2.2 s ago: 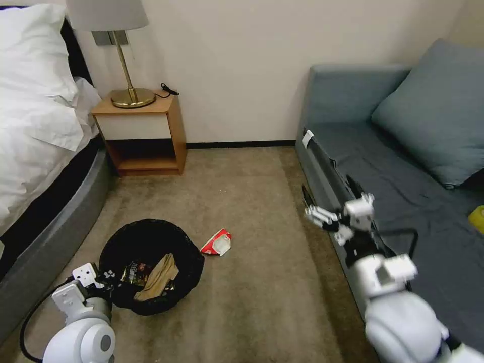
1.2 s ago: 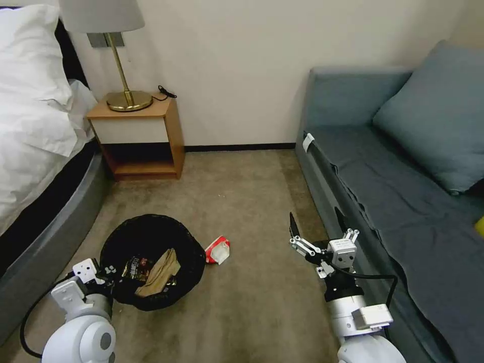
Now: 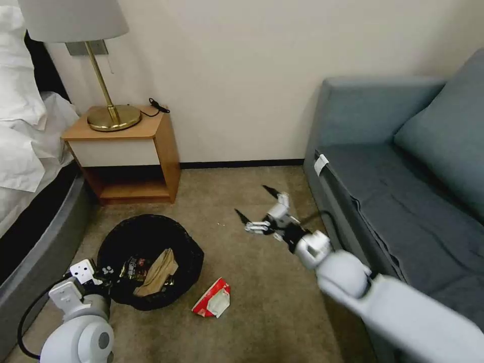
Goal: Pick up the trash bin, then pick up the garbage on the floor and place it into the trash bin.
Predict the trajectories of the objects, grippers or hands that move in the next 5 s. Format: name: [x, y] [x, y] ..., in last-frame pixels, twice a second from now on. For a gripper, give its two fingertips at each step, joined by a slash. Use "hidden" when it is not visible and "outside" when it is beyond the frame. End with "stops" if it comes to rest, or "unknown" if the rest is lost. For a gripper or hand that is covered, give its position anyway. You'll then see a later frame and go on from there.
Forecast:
red and white wrapper: [213, 299] [213, 299] [213, 299] [213, 299] [213, 299] [213, 299] [213, 299] [214, 298] [214, 290] [190, 271] [152, 248]
robot's right gripper: [260, 186]/[235, 210] [227, 221]/[221, 252] [216, 262]/[225, 290] [212, 279]/[223, 305] [215, 277]/[226, 299] [214, 282]/[225, 304] [217, 293]/[224, 304] [221, 294]/[223, 299] [221, 293]/[221, 293] [226, 250]/[226, 250] [173, 205]/[173, 205]

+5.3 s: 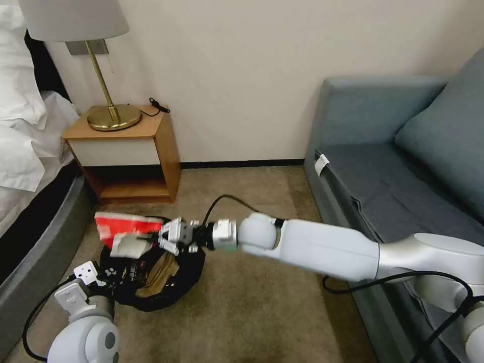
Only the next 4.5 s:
trash bin with black liner: [152, 264] [154, 263] [156, 262] [159, 266] [164, 274] [168, 281] stops
red and white wrapper: [129, 234] [136, 250] [143, 267] [150, 278] [157, 285] [162, 291] stops
robot's left gripper: [108, 267]/[109, 267] [110, 265]/[111, 265] [111, 265]/[112, 264] [119, 274]/[120, 274] [127, 290]/[128, 289] [122, 294]/[131, 286] [101, 270]/[128, 255] [99, 237]/[137, 230] [122, 230]/[159, 226] [125, 232]/[162, 229]
robot's right gripper: [142, 239]/[142, 239] [142, 251]/[142, 256] [150, 235]/[148, 261] [160, 205]/[153, 243] [175, 196]/[166, 234] [184, 191]/[174, 228] [205, 166]/[188, 200] [308, 129]/[272, 142] [397, 185]/[347, 182] [376, 211]/[330, 206]

